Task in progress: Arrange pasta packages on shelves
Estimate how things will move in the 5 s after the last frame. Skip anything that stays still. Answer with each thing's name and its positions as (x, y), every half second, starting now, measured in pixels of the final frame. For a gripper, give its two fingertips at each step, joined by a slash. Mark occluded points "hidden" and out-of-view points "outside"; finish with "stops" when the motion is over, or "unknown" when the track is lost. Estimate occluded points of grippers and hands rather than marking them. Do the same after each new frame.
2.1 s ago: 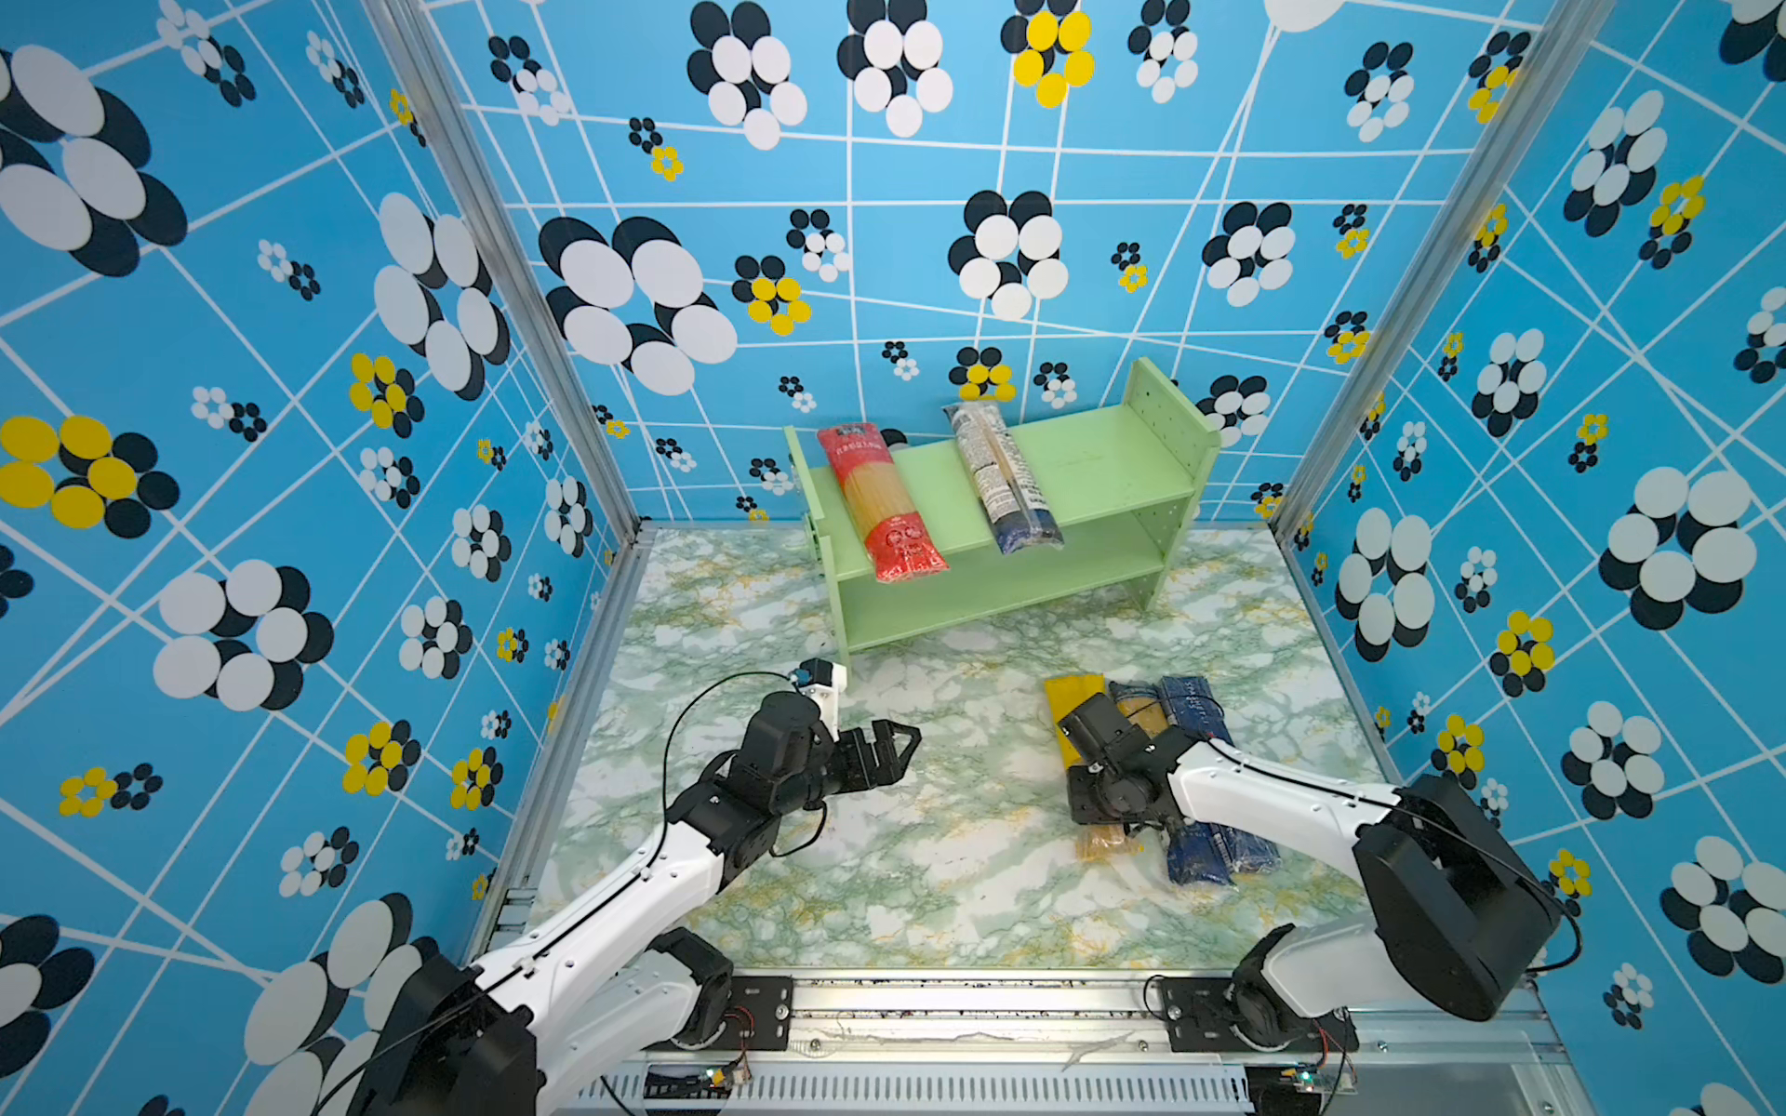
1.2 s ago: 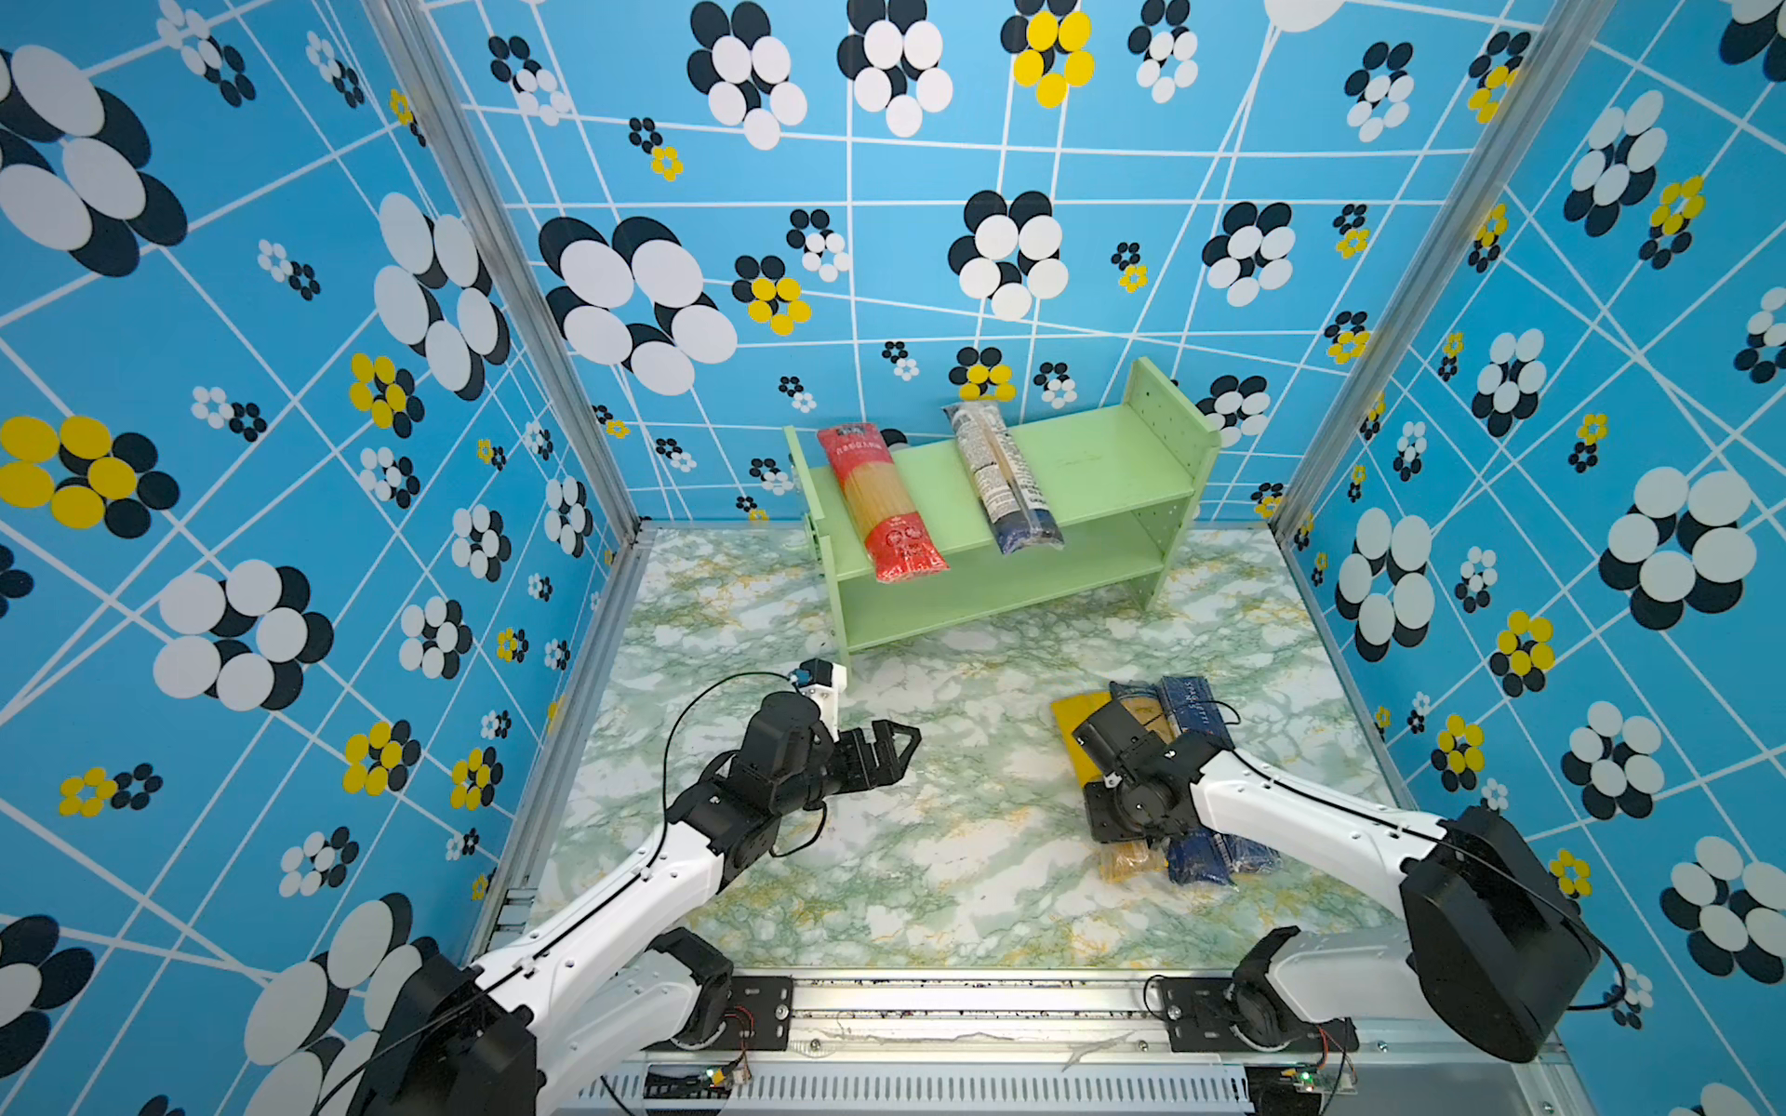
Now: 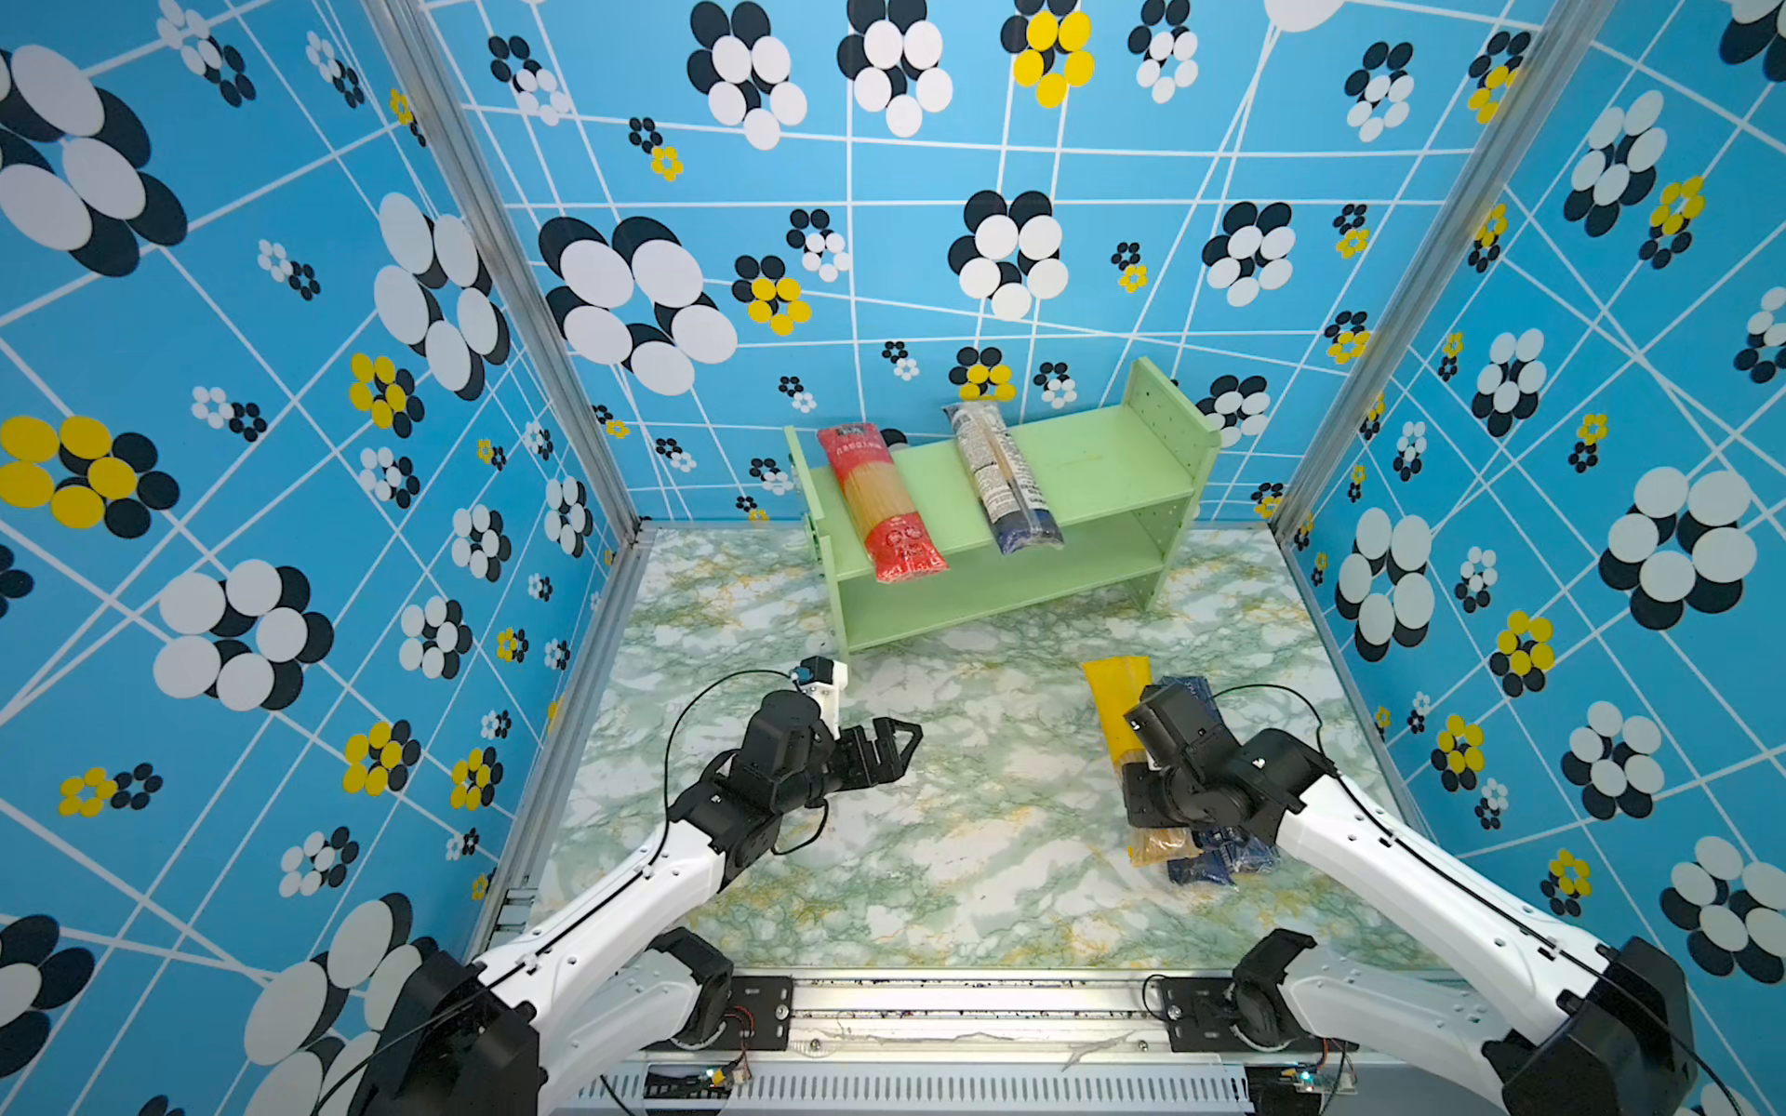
yellow spaghetti package: (1141, 759) (1164, 742) (1179, 712) (1193, 681) (1196, 622) (1193, 554) (1179, 502) (1161, 456) (1144, 410) (1134, 381) (1123, 392)
robot's right gripper: (1129, 797)/(1156, 796) (1152, 781)/(1180, 780) (1174, 748)/(1204, 744) (1188, 727)/(1219, 721) (1194, 672)/(1225, 665) (1190, 605)/(1221, 597) (1173, 531)/(1205, 522) (1156, 469)/(1188, 461) (1134, 467)/(1163, 459) (1118, 439)/(1147, 431) (1108, 447)/(1134, 439)

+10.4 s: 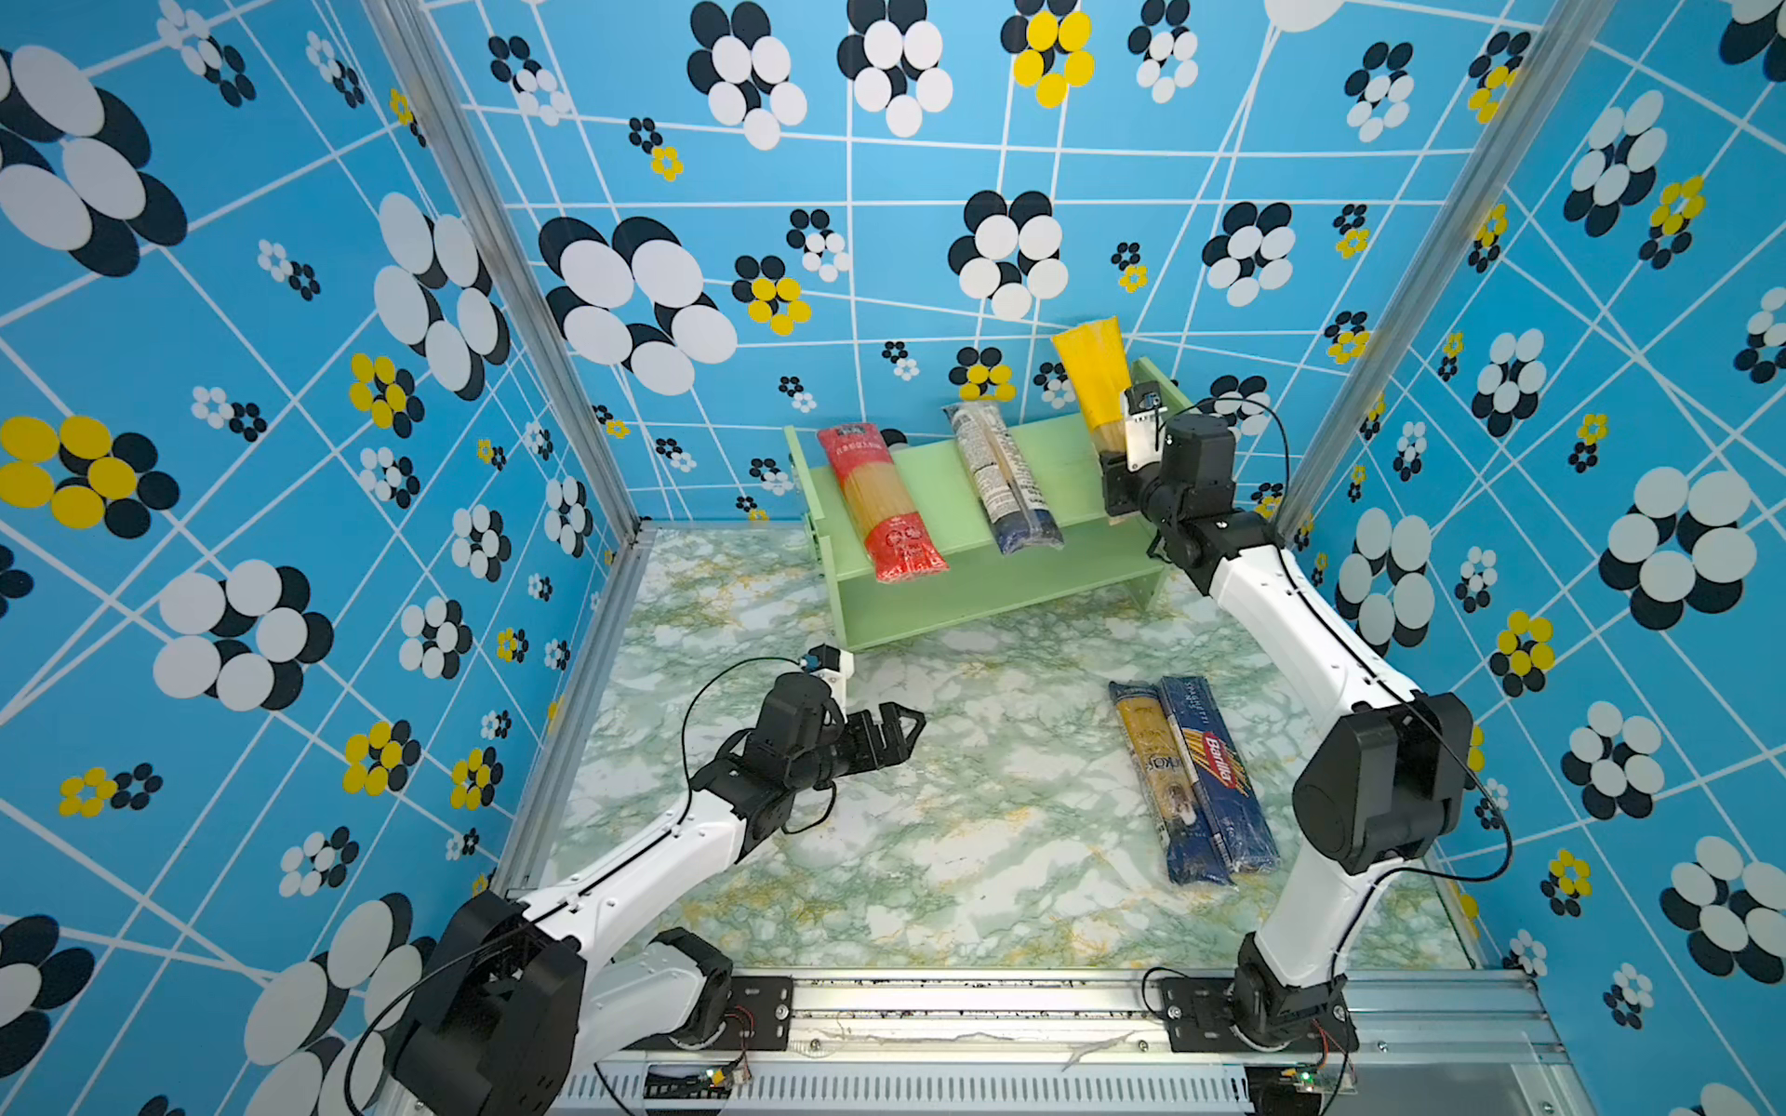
robot's right gripper: (1101, 456)/(1131, 448) (1100, 455)/(1132, 447) (1098, 455)/(1132, 447) (1097, 455)/(1132, 446) (1095, 453)/(1132, 443) (1089, 453)/(1135, 442) (1084, 463)/(1142, 448) (1095, 474)/(1157, 458) (1121, 497)/(1188, 480) (1141, 604)/(1210, 594) (1173, 677)/(1245, 676)

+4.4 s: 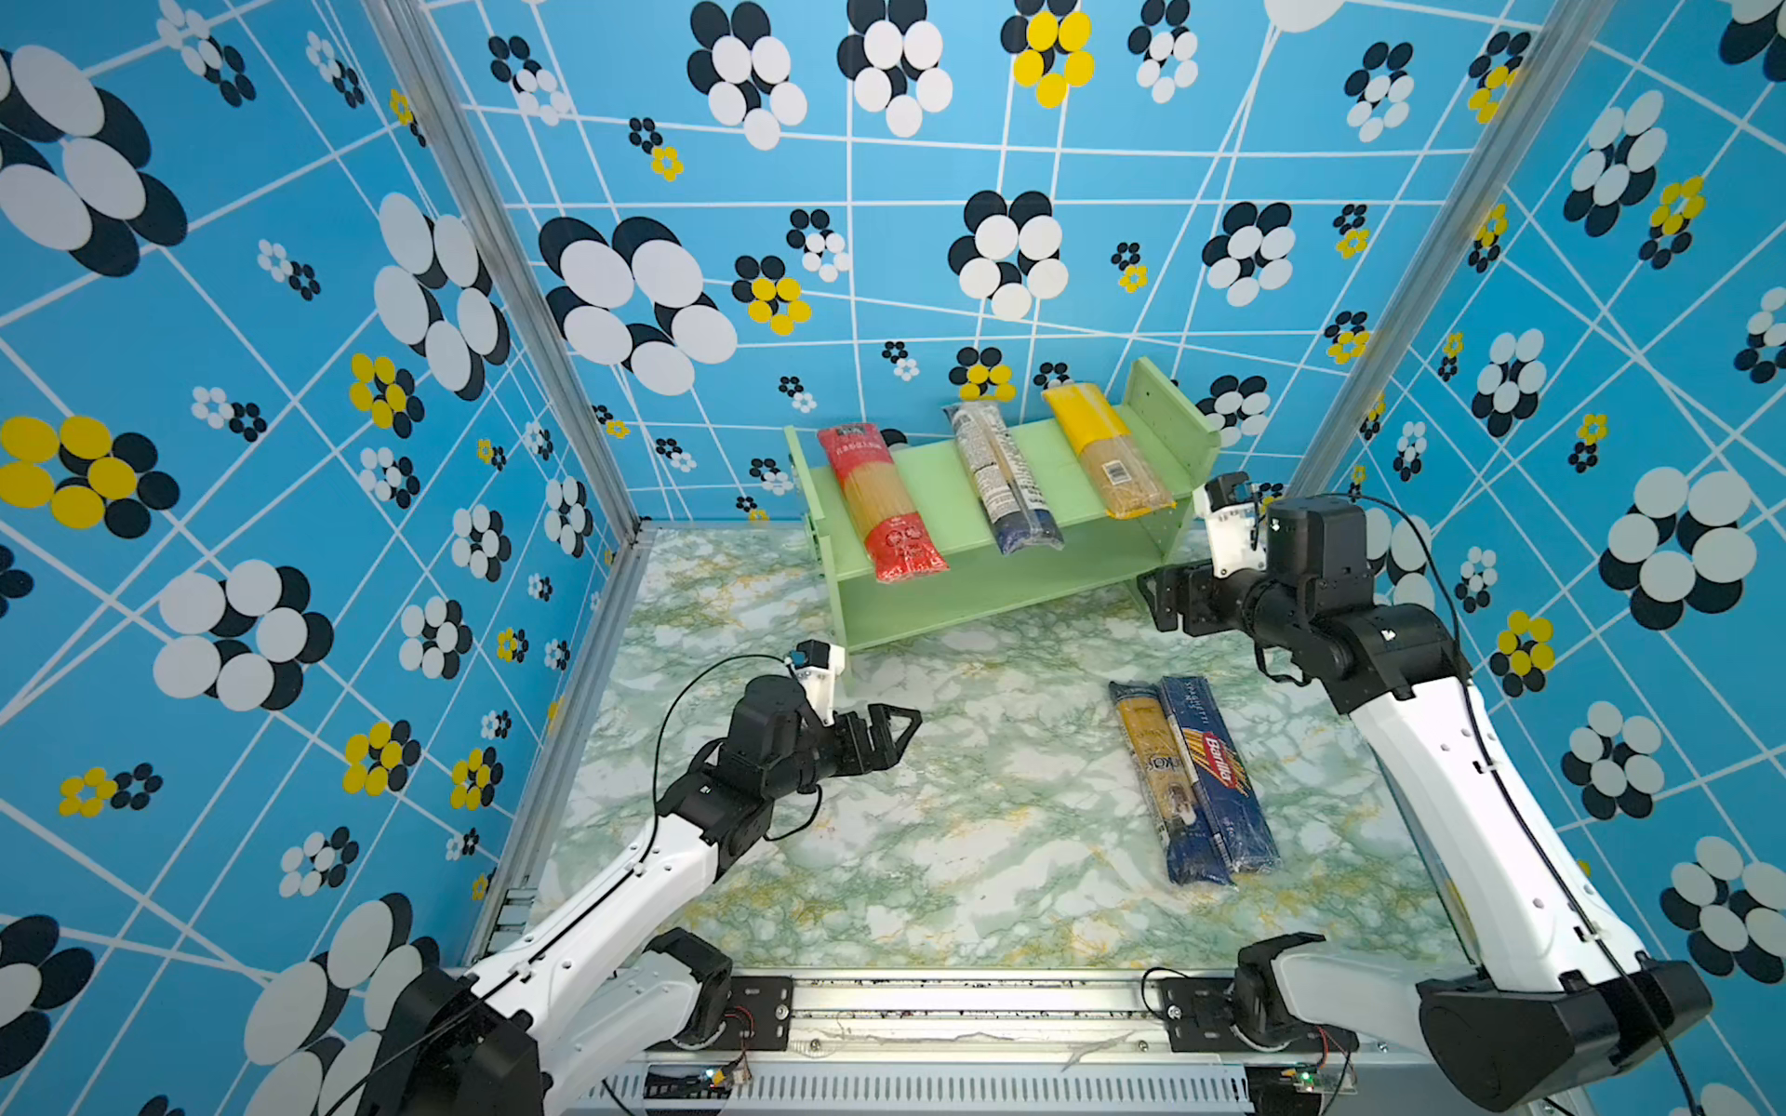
clear spaghetti package with navy ends: (1169, 781) (1169, 781) (1169, 781) (1169, 781) (1169, 781) (1169, 781) (1169, 781) (1150, 767) (1113, 739) stops
robot's left gripper: (870, 721)/(919, 717) (881, 730)/(927, 729) (894, 741)/(938, 741) (913, 748)/(960, 747) (930, 740)/(981, 739) (946, 739)/(996, 739) (950, 737)/(1000, 737) (948, 735)/(997, 737) (934, 740)/(984, 744) stops
robot's right gripper: (1140, 580)/(1208, 568) (1166, 665)/(1237, 662) (1178, 723)/(1250, 727) (1162, 764)/(1231, 776) (1144, 789)/(1211, 814) (1134, 782)/(1202, 812) (1131, 785)/(1199, 817) (1105, 776)/(1171, 804) (1063, 754)/(1127, 776) (1071, 768)/(1138, 788) (1067, 768)/(1133, 786)

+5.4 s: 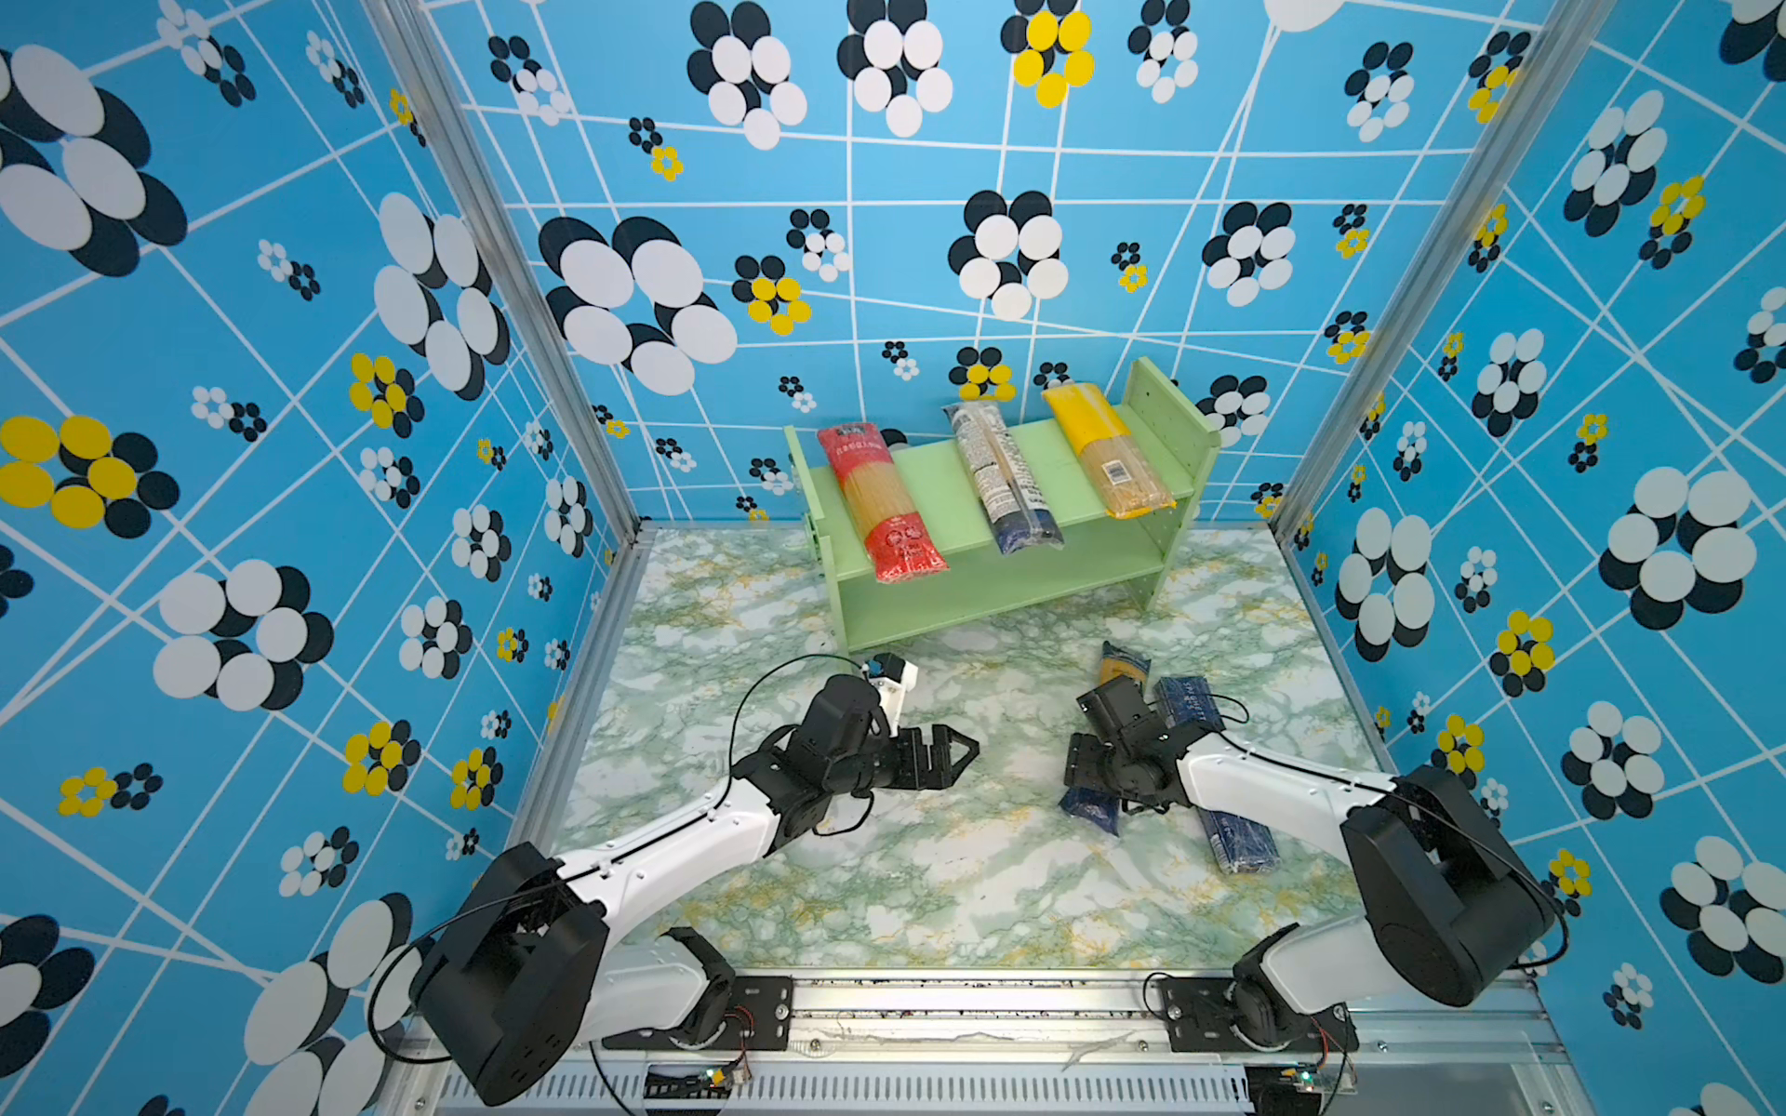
robot's right gripper: (1070, 767)/(1121, 779) (1076, 769)/(1115, 775) (1074, 769)/(1106, 770) (1056, 772)/(1106, 769) (1055, 770)/(1096, 770) (1060, 769)/(1090, 769) (1073, 790)/(1098, 788) (1095, 801)/(1117, 797) (1103, 779)/(1125, 775) (1097, 778)/(1118, 775) (1085, 767)/(1106, 764)

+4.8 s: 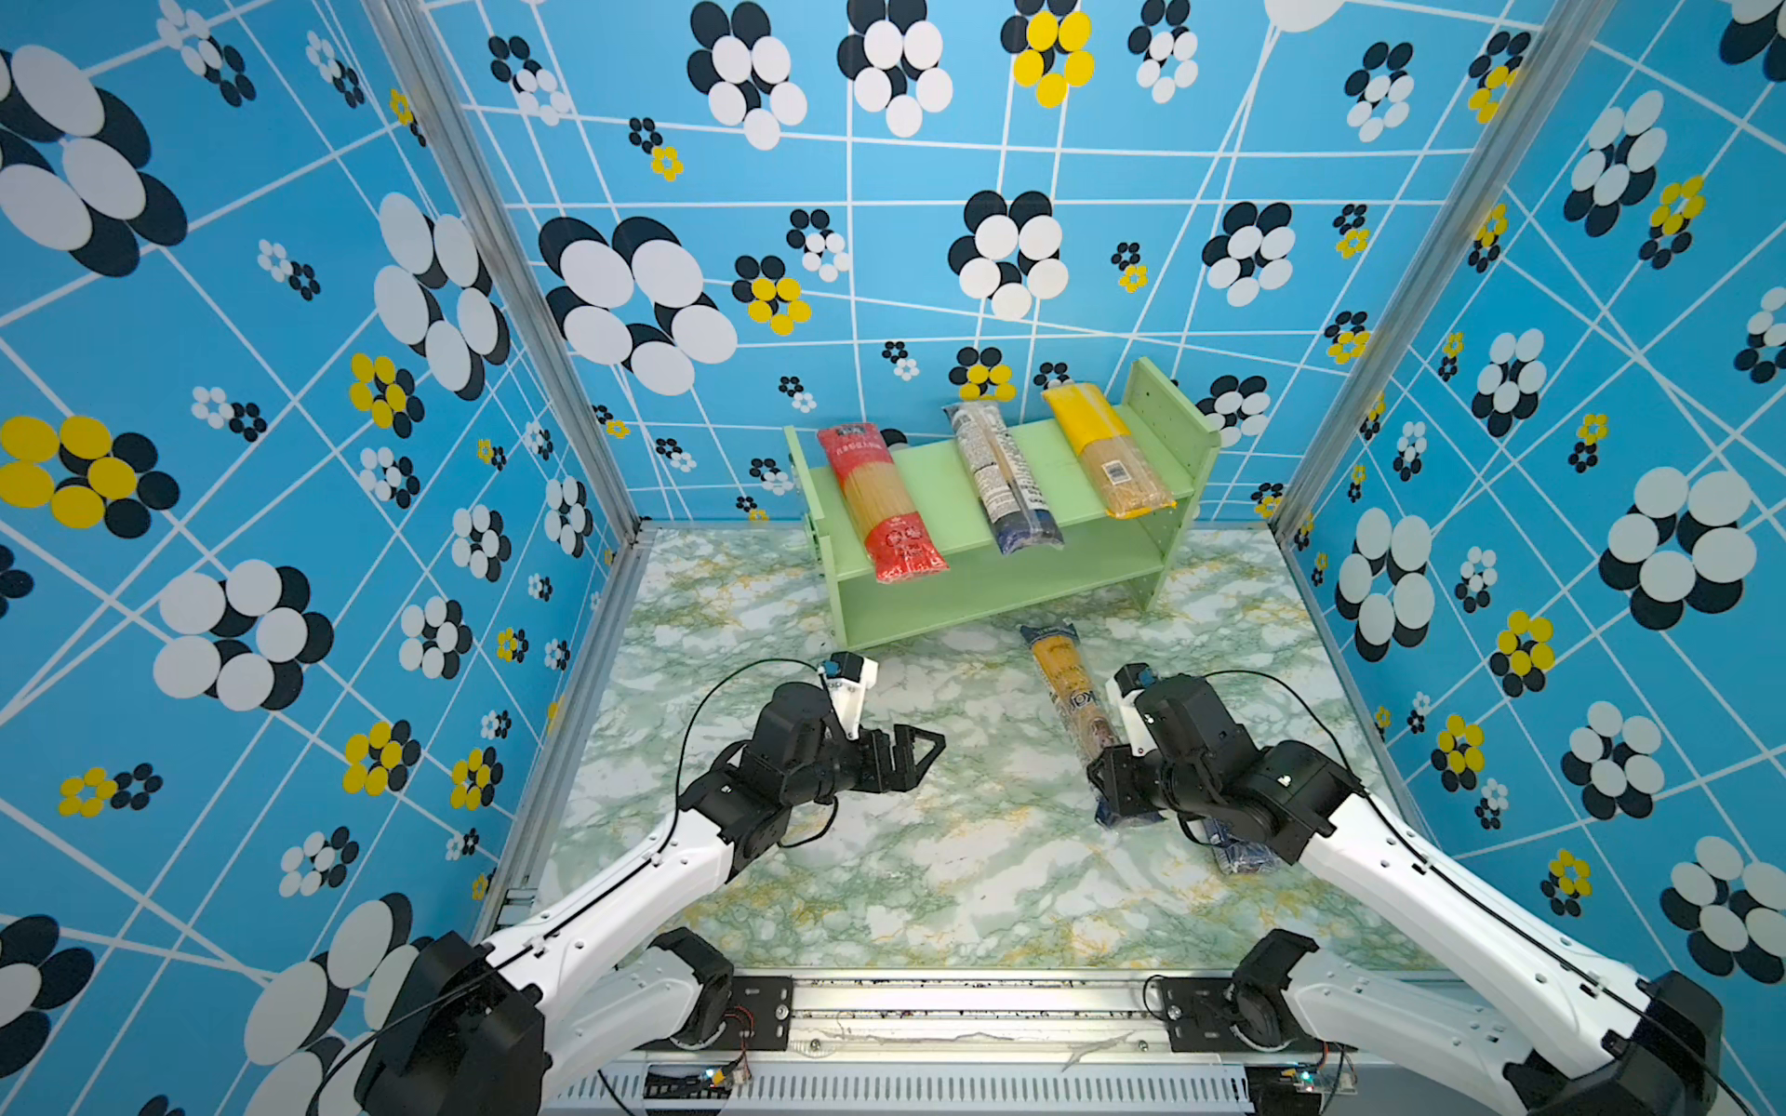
clear spaghetti package with navy ends: (1088, 723) (1068, 705) (1048, 688) (1031, 672) (1020, 656) (1010, 643) (1001, 629) (994, 616) (988, 609) (982, 603) (977, 597)
robot's right gripper: (1089, 771)/(1111, 768) (1067, 752)/(1088, 748) (1046, 735)/(1066, 730) (1034, 721)/(1055, 715) (1029, 709)/(1050, 703) (1017, 698)/(1037, 691) (1004, 682)/(1025, 675) (1001, 671)/(1021, 664) (990, 662)/(1011, 656) (981, 656)/(1001, 650) (976, 650)/(997, 645)

